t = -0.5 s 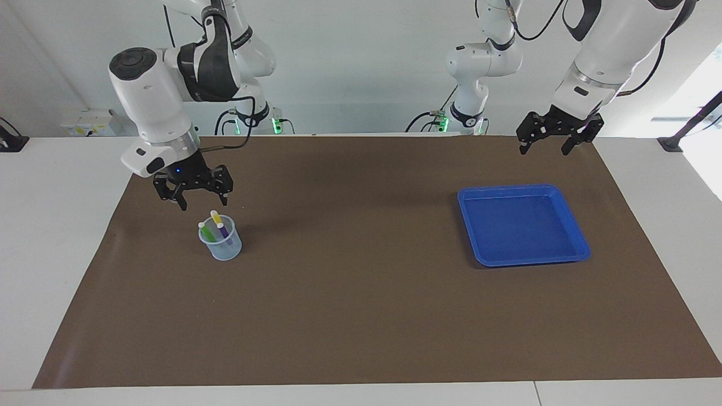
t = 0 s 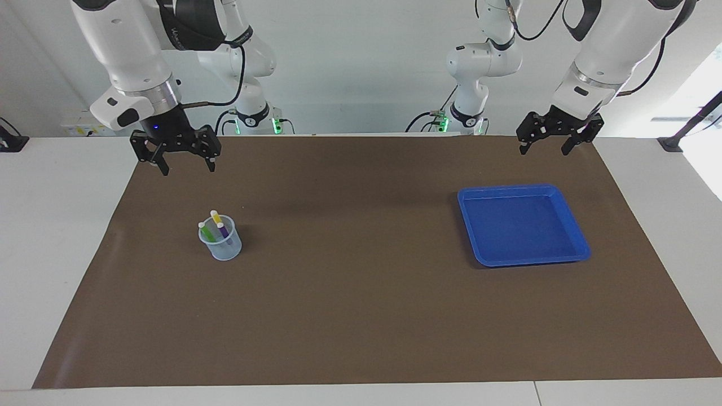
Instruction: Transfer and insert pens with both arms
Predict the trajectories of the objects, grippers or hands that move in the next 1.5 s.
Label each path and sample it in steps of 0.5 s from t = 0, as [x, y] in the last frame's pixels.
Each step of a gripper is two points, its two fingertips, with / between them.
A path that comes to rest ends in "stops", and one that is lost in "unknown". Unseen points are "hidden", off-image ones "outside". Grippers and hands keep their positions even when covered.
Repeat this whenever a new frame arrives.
robot's right gripper: [168, 172]/[211, 169] [163, 155]/[207, 152] [167, 148]/[210, 147] [168, 147]/[211, 146]

